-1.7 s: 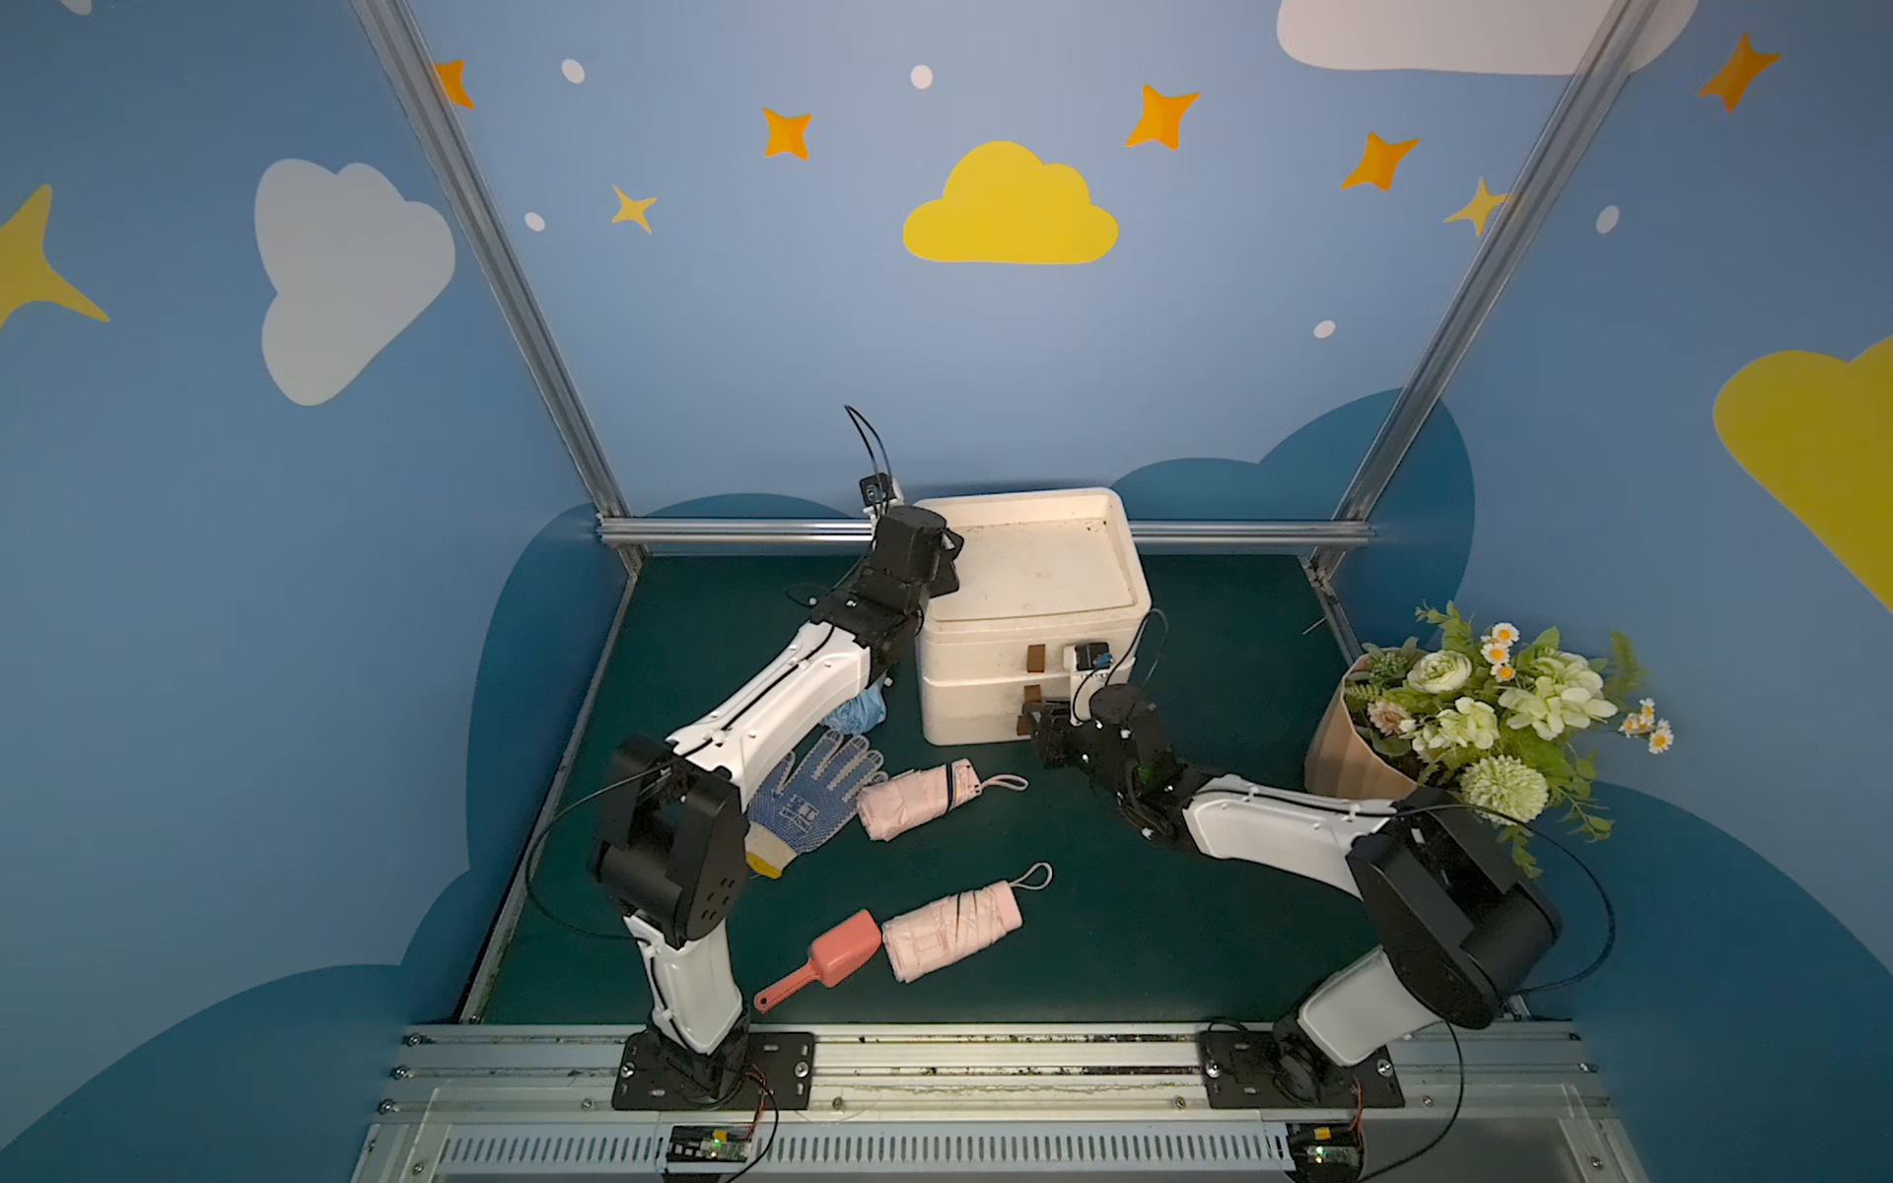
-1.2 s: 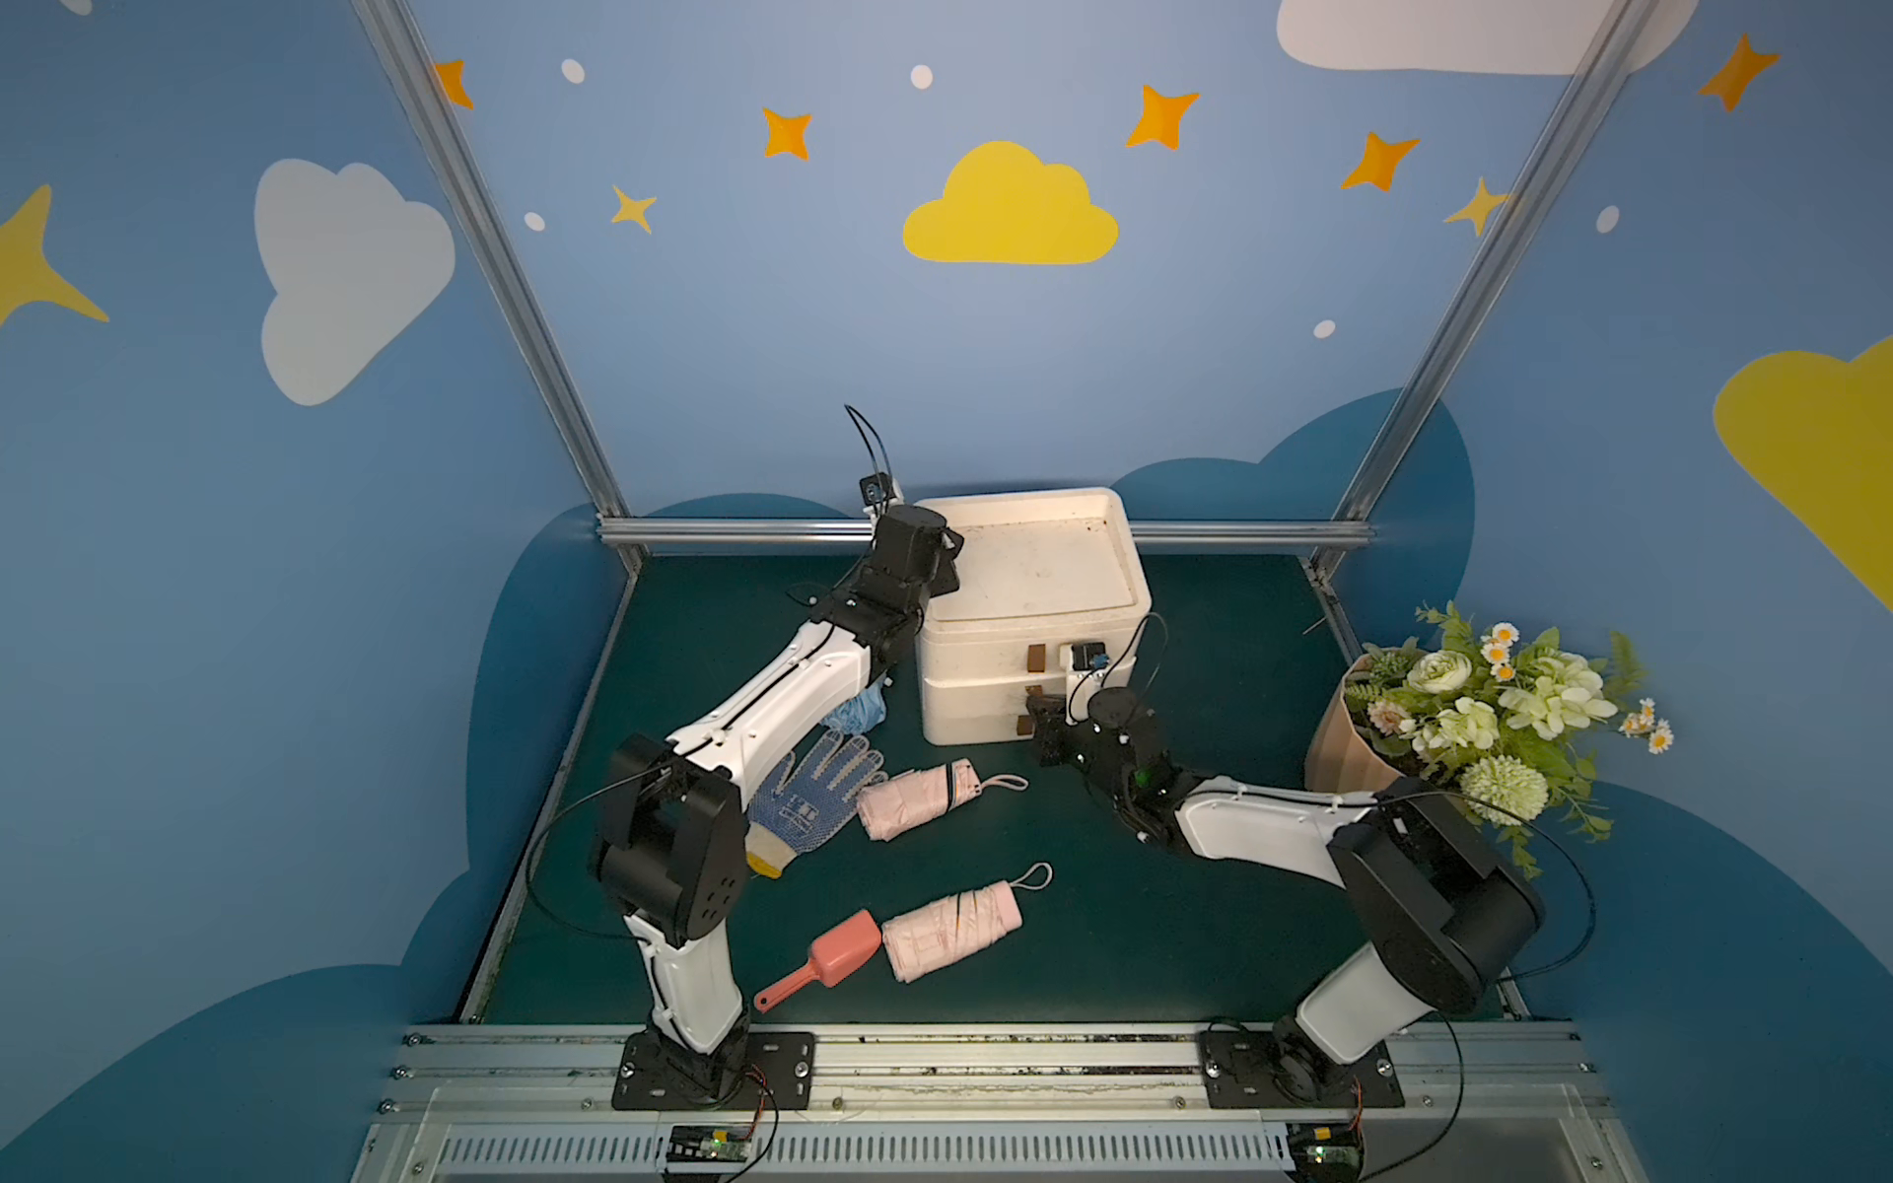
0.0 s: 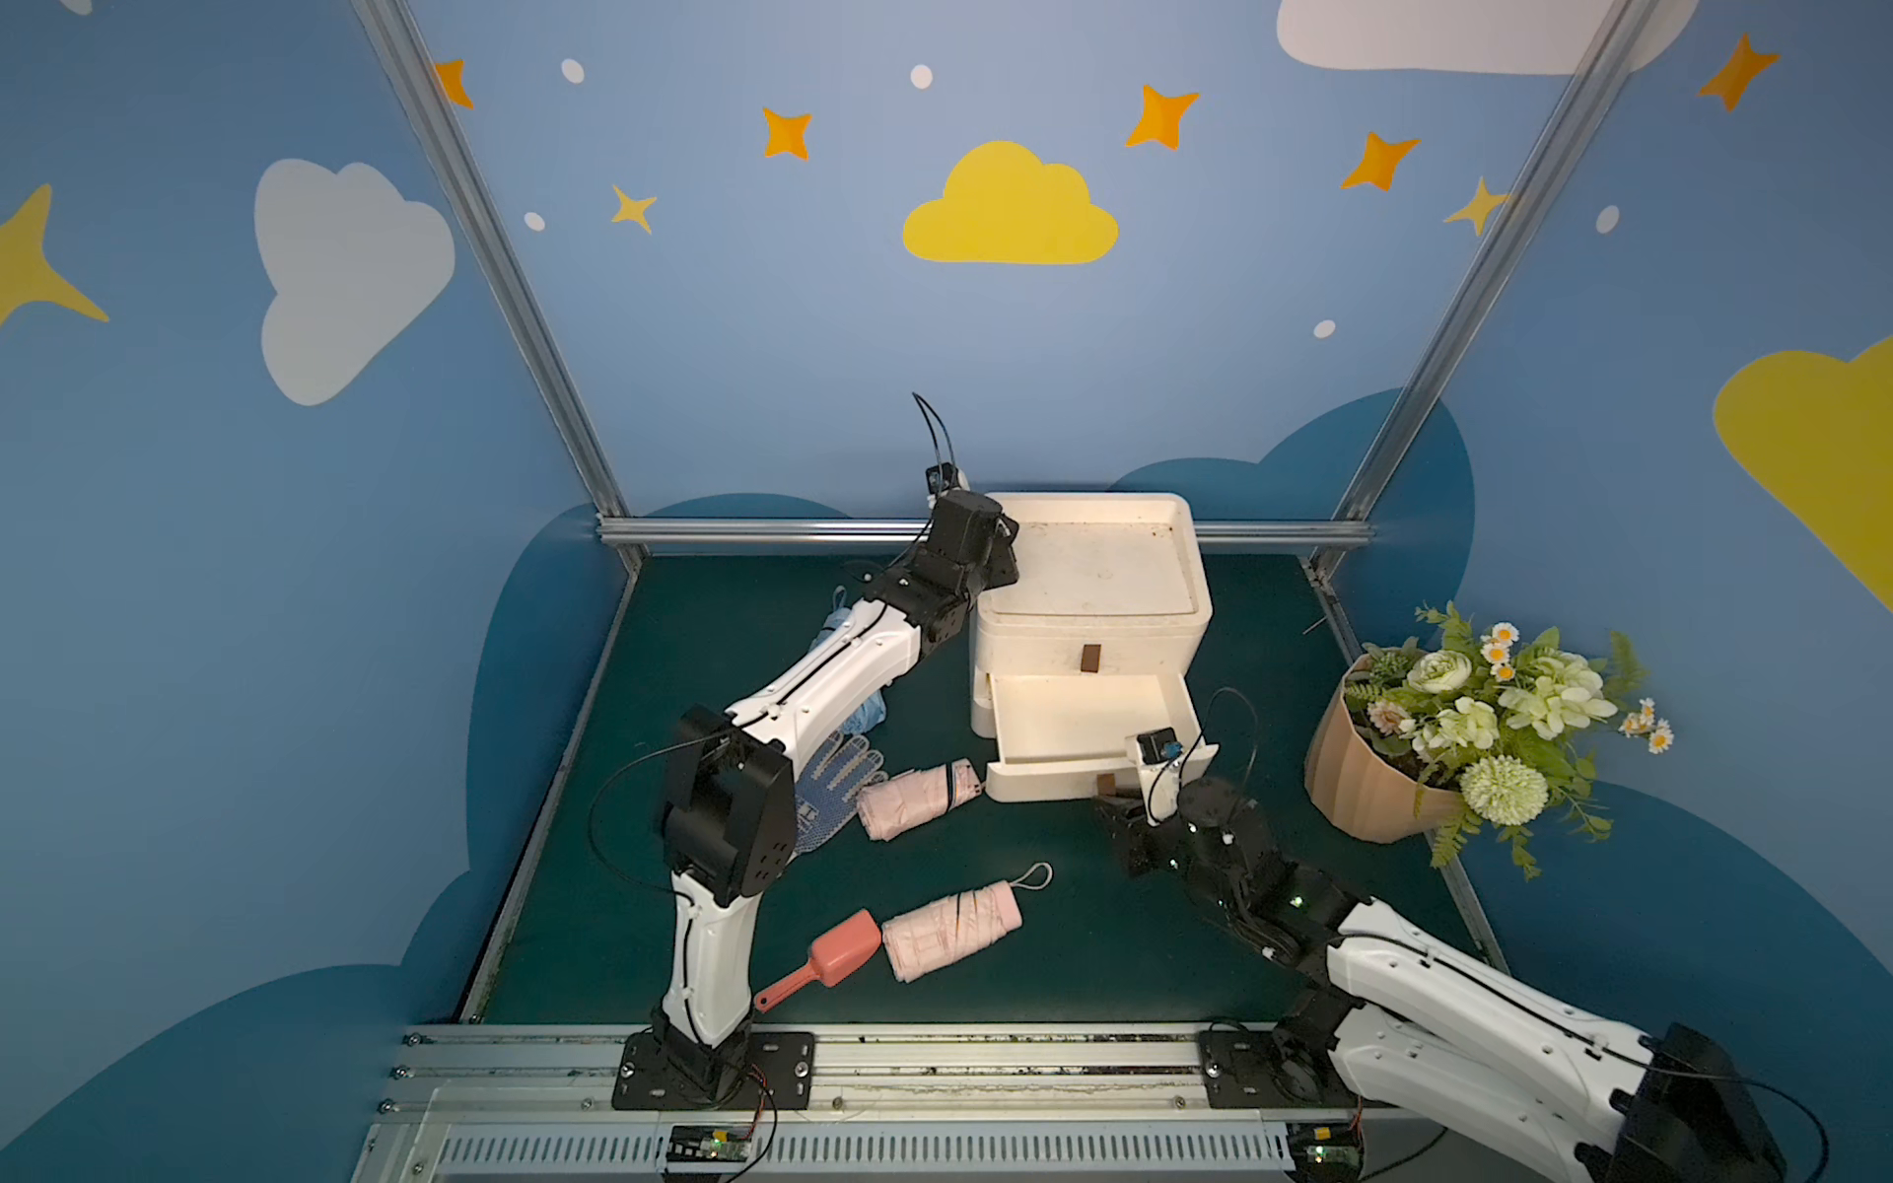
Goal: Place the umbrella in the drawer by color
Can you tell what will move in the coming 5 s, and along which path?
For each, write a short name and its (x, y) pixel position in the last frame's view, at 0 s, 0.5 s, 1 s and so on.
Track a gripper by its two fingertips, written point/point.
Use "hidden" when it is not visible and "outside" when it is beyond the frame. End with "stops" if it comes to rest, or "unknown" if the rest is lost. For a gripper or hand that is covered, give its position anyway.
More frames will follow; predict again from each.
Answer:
pink folded umbrella: (952, 929) (952, 929) (952, 929) (950, 926) (950, 926) (953, 875) (958, 813) (986, 756) (1026, 728) (1037, 723) (1055, 713)
left gripper: (982, 577)/(1012, 577) (971, 725)/(1001, 717) (960, 872)/(990, 856) (970, 930)/(967, 898) (978, 945)/(964, 904) (969, 889)/(967, 862) (957, 818)/(971, 807) (972, 758)/(997, 759) (1006, 730)/(1031, 735) (982, 740)/(1007, 744) (924, 779)/(953, 772)
right gripper: (1103, 787)/(1112, 784) (1118, 799)/(1143, 803) (1133, 811)/(1174, 821) (1140, 813)/(1183, 823) (1142, 813)/(1183, 822) (1118, 817)/(1158, 811) (1088, 822)/(1128, 798) (1048, 809)/(1087, 771) (1022, 778)/(1055, 746) (1036, 759)/(1062, 743) (1047, 736)/(1070, 721)

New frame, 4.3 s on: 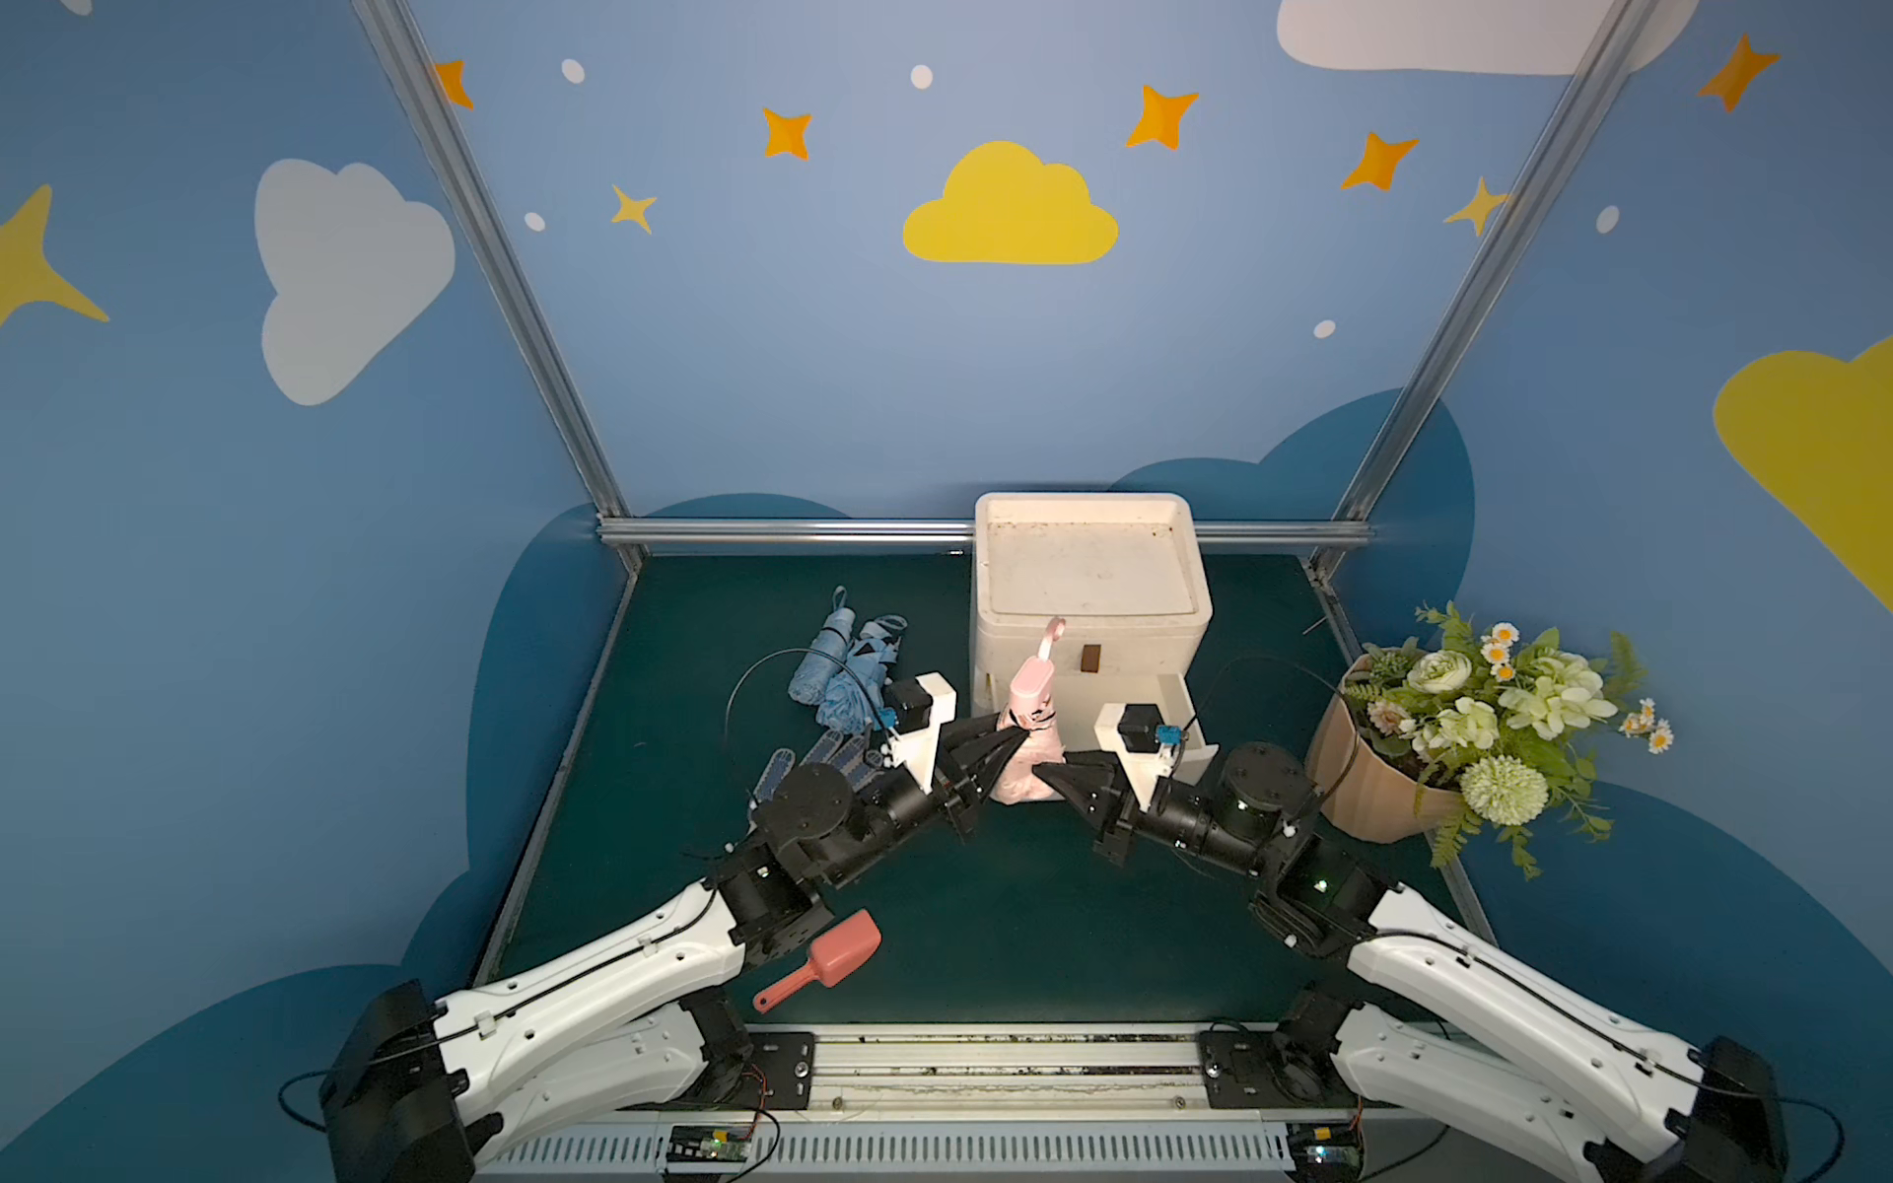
pink folded umbrella: (1029, 728) (1047, 717) (1066, 707) (1078, 701) stops
pink folded umbrella: hidden hidden hidden (917, 799) (918, 799) (920, 799) (922, 801) (919, 812) (916, 824) (924, 805) (948, 741)
left gripper: (1006, 725)/(1029, 733) (948, 763)/(975, 761) (890, 802)/(920, 788) (856, 825)/(888, 804) (867, 823)/(895, 801) (911, 814)/(919, 783) (946, 808)/(936, 771) (945, 810)/(930, 779) (944, 812)/(924, 788) (941, 786)/(927, 772) (934, 719)/(945, 721)
right gripper: (1032, 769)/(1059, 751) (1043, 745)/(1067, 730) (1053, 721)/(1075, 708) (1054, 707)/(1076, 693) (1057, 718)/(1082, 699) (1124, 776)/(1155, 751) (1178, 823)/(1213, 792) (1180, 830)/(1216, 788) (1182, 836)/(1220, 783) (1144, 827)/(1179, 772) (1045, 796)/(1074, 751)

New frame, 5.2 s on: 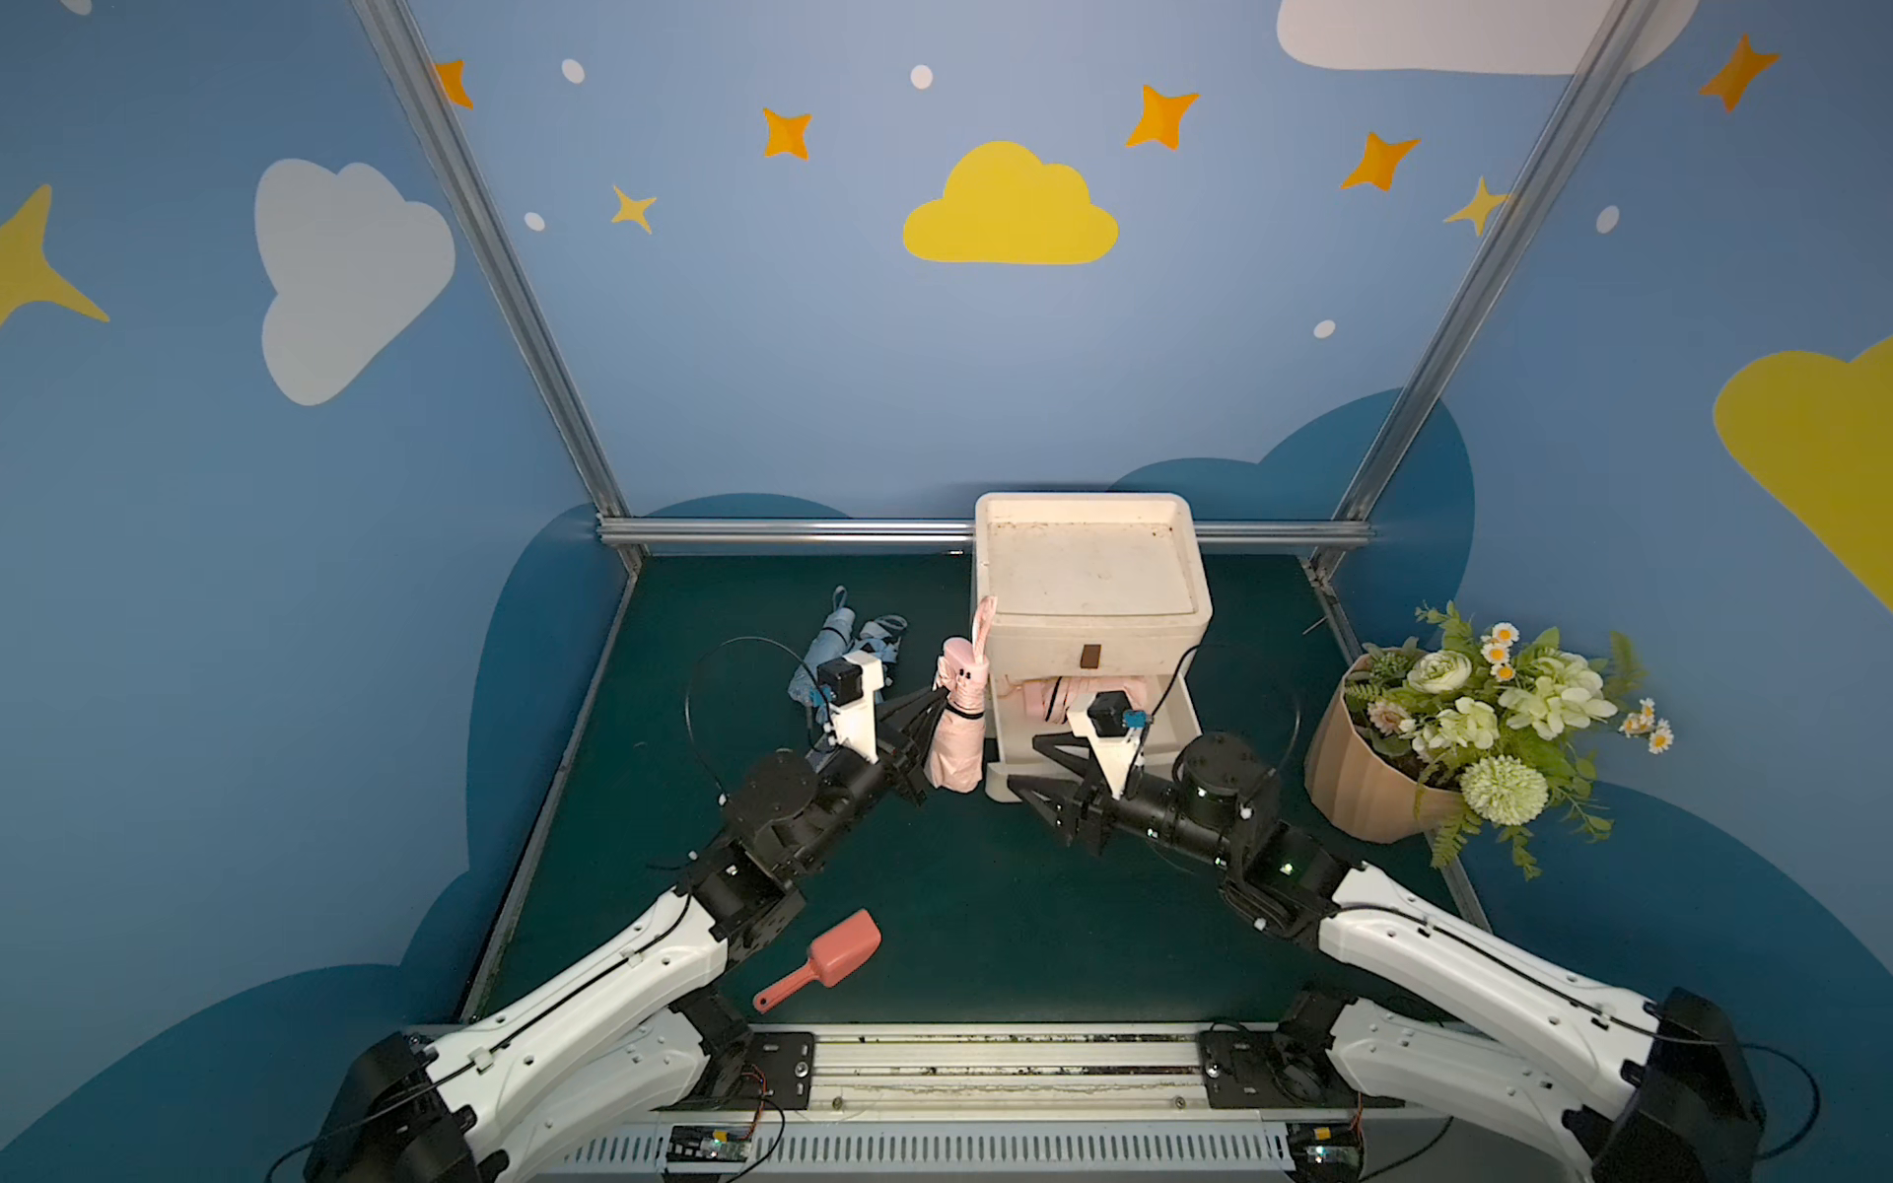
pink folded umbrella: (958, 716) (984, 711) (1012, 704) (1057, 692) (1085, 730) (1096, 739) stops
left gripper: (932, 692)/(952, 701) (946, 683)/(971, 696) (948, 687)/(981, 701) (873, 776)/(926, 764) (840, 801)/(890, 786) (840, 801)/(890, 784) (840, 801)/(890, 784) (842, 800)/(891, 782) (872, 755)/(922, 735) (907, 697)/(955, 680) (936, 646)/(978, 634)
right gripper: (1006, 784)/(1032, 742) (1006, 768)/(1032, 739) (1014, 748)/(1039, 730) (1074, 711)/(1089, 690) (1098, 742)/(1110, 717) (1099, 751)/(1111, 723) (1088, 741)/(1104, 709) (1078, 723)/(1100, 690) (1073, 751)/(1105, 726) (1071, 764)/(1104, 745) (1081, 774)/(1110, 758)

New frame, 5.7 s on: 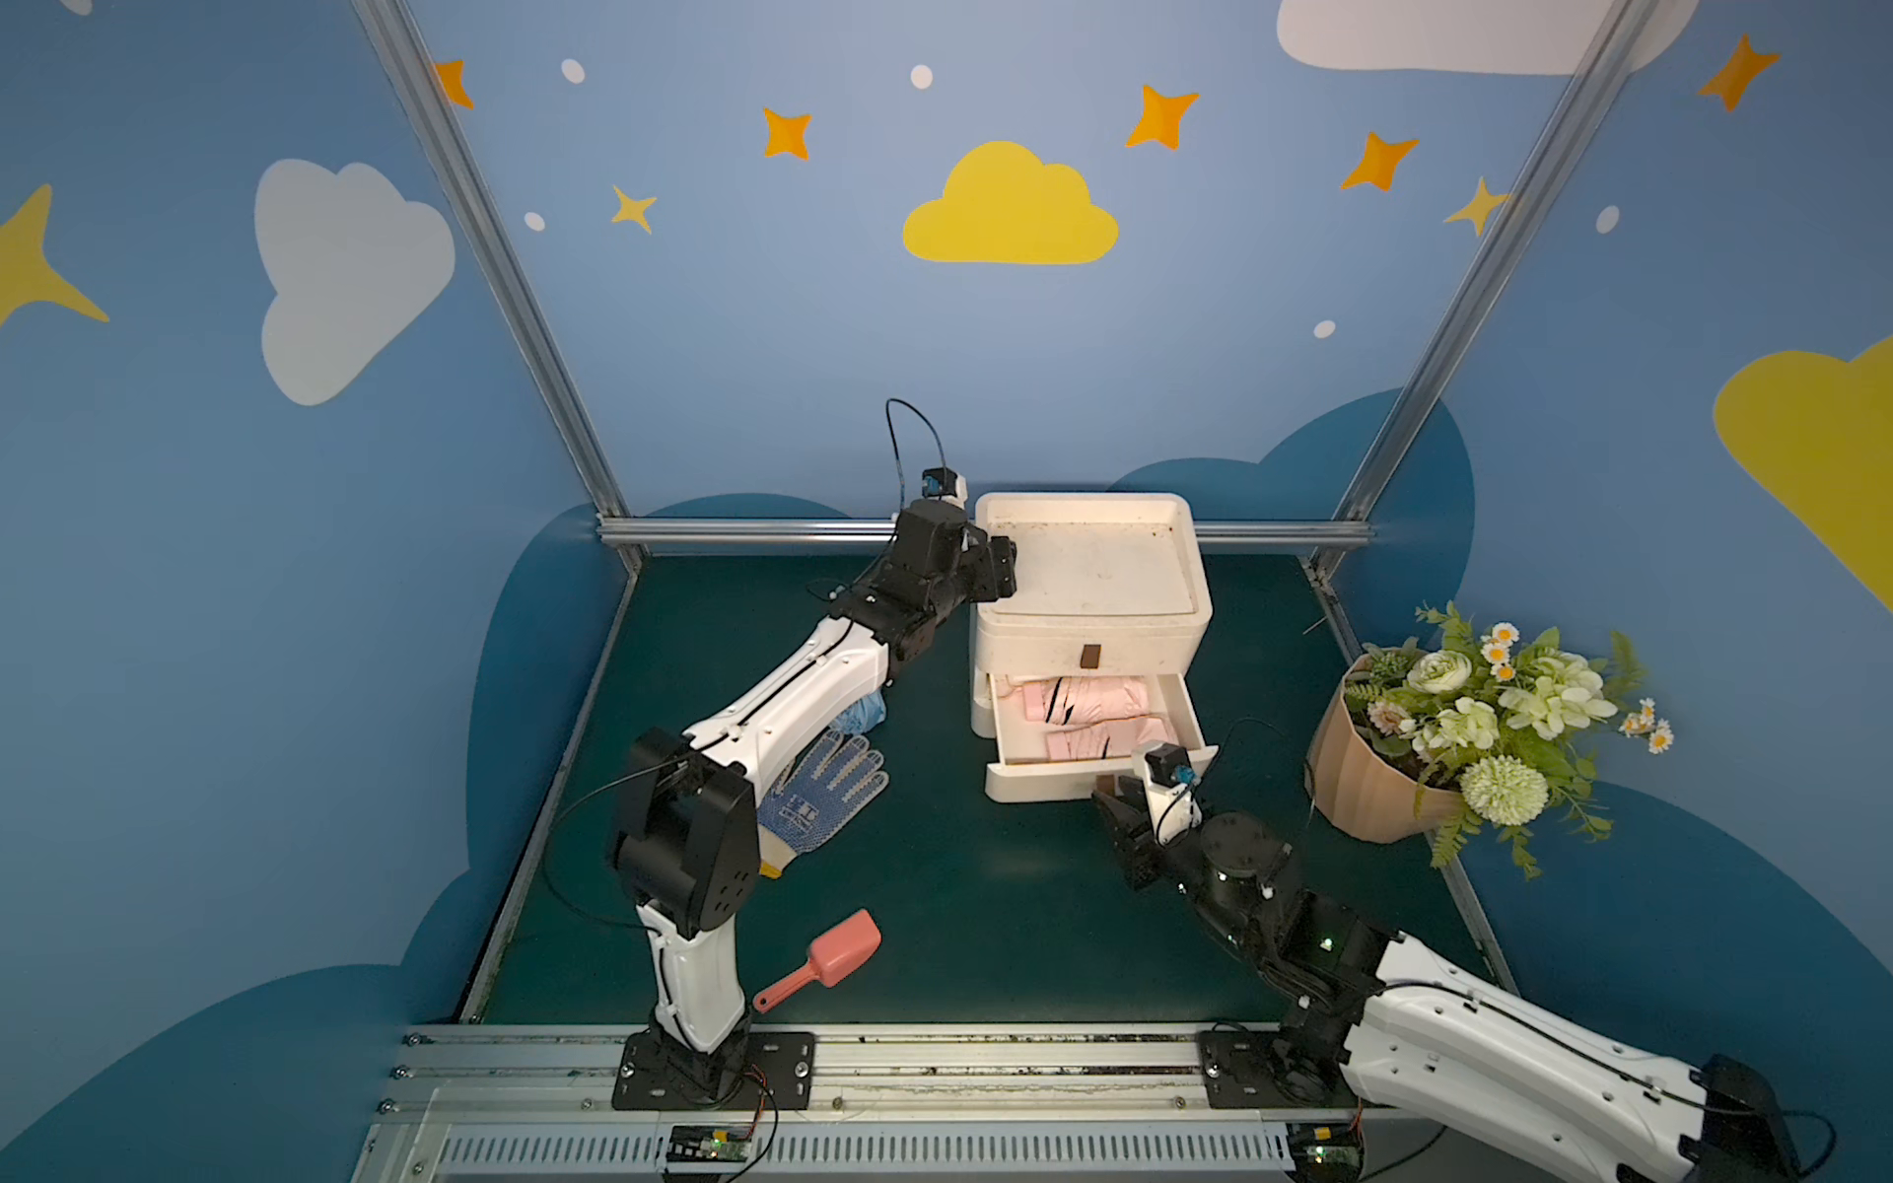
white drawer with brown tab: (1097, 733) (1096, 735) (1094, 736) (1094, 741) (1096, 740) (1091, 729) (1081, 708) (1080, 694) stops
pink folded umbrella: (1106, 739) (1106, 739) (1106, 739) (1105, 744) (1104, 742) (1100, 723) (1090, 694) hidden hidden hidden hidden
right gripper: (1094, 790)/(1118, 778) (1094, 793)/(1114, 784) (1094, 795)/(1109, 789) (1087, 799)/(1102, 796) (1089, 800)/(1104, 796) (1092, 773)/(1107, 769) (1077, 735)/(1092, 732) (1067, 711)/(1081, 708) (1053, 716)/(1088, 704) (1059, 754)/(1092, 739) (1083, 775)/(1103, 760)

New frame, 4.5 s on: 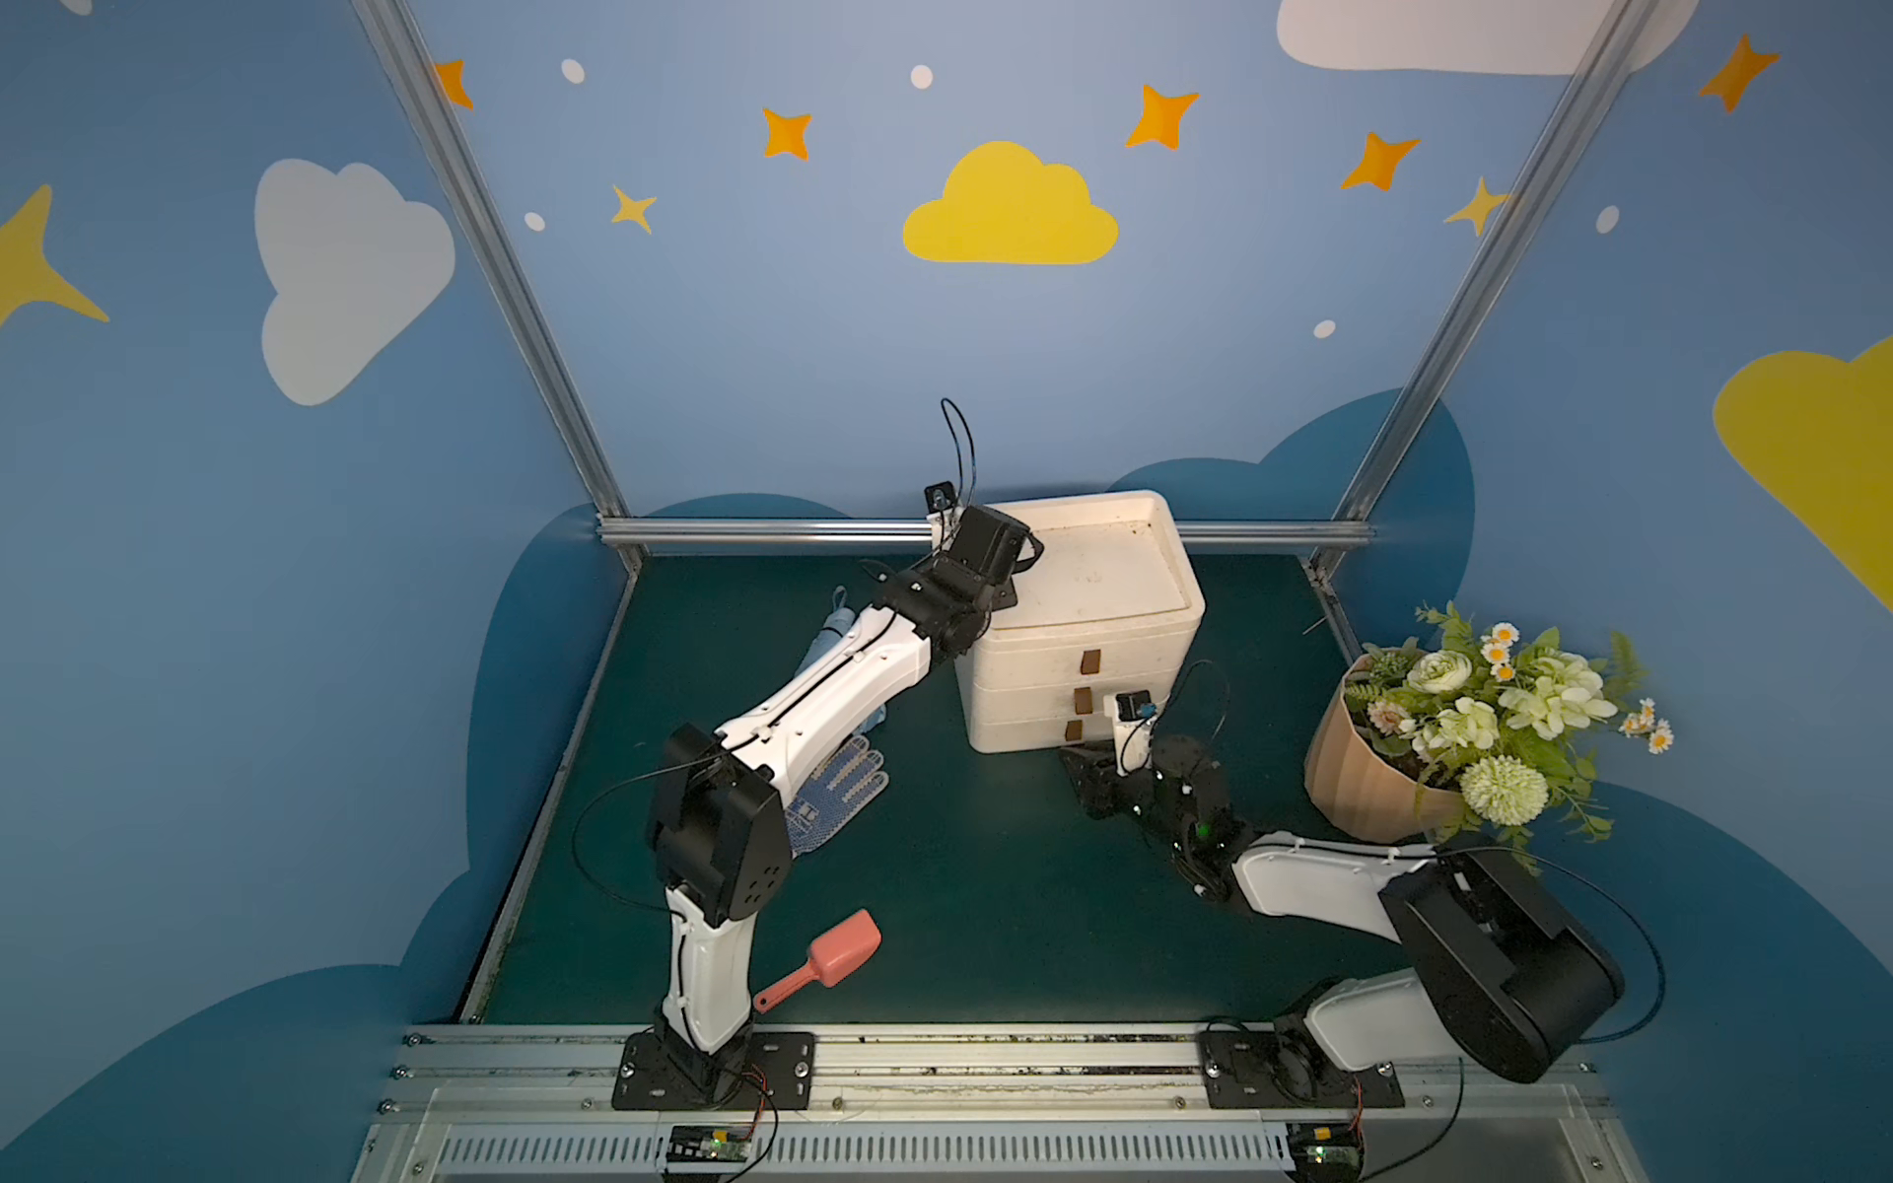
white drawer with brown tab: (1071, 728) (1071, 728) (1071, 725) (1071, 723) (1071, 728) (1077, 748) (1083, 766) (1097, 787) (1097, 787) (1094, 784) (1083, 775)
right gripper: (1059, 754)/(1092, 739) (1083, 775)/(1103, 760) (1064, 744)/(1085, 734) (1067, 732)/(1083, 727) (1074, 731)/(1085, 728) (1085, 766)/(1097, 763) (1100, 804)/(1112, 801) (1121, 837)/(1133, 834) (1121, 843)/(1133, 837) (1088, 828)/(1103, 825) (1068, 816)/(1083, 813)

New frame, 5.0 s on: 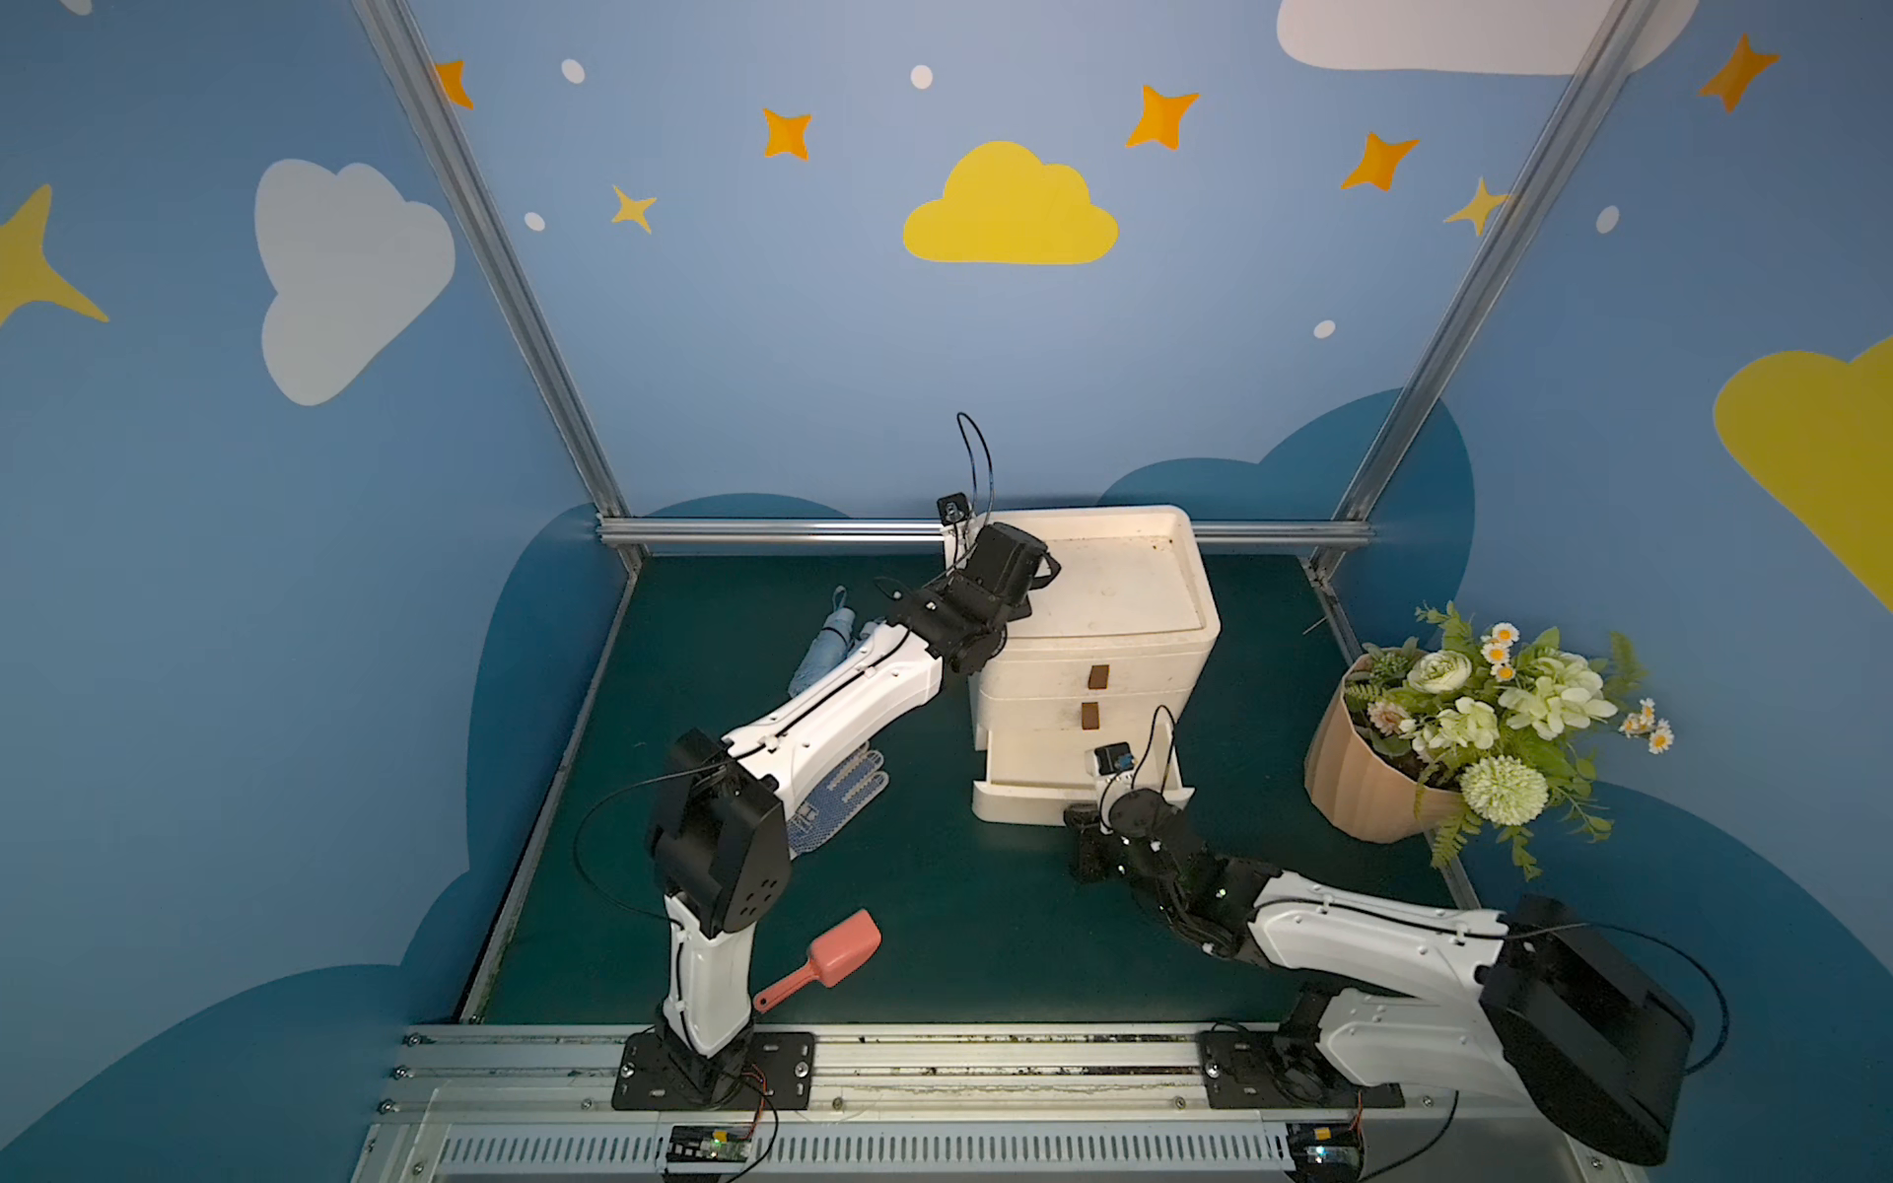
loosely folded blue umbrella: (858, 683) (858, 683) (858, 683) (858, 683) (858, 683) (856, 683) (857, 694) (906, 683) (973, 707) (1025, 755) (1044, 761)
left gripper: (997, 609)/(1026, 612) (989, 609)/(1019, 612) (953, 628)/(984, 628) (898, 656)/(933, 654) (858, 667)/(895, 670) (868, 651)/(902, 660) (862, 665)/(893, 672) (906, 651)/(934, 661) (964, 676)/(993, 690) (1003, 732)/(1033, 748) (1016, 739)/(1041, 761)
right gripper: (1068, 816)/(1083, 813) (1104, 837)/(1119, 832) (1127, 826)/(1156, 804) (1127, 827)/(1164, 793) (1109, 843)/(1145, 807) (1108, 843)/(1142, 807) (1104, 845)/(1137, 809) (1094, 844)/(1132, 805) (1058, 828)/(1098, 782) (1016, 808)/(1055, 759) (1017, 808)/(1056, 771)

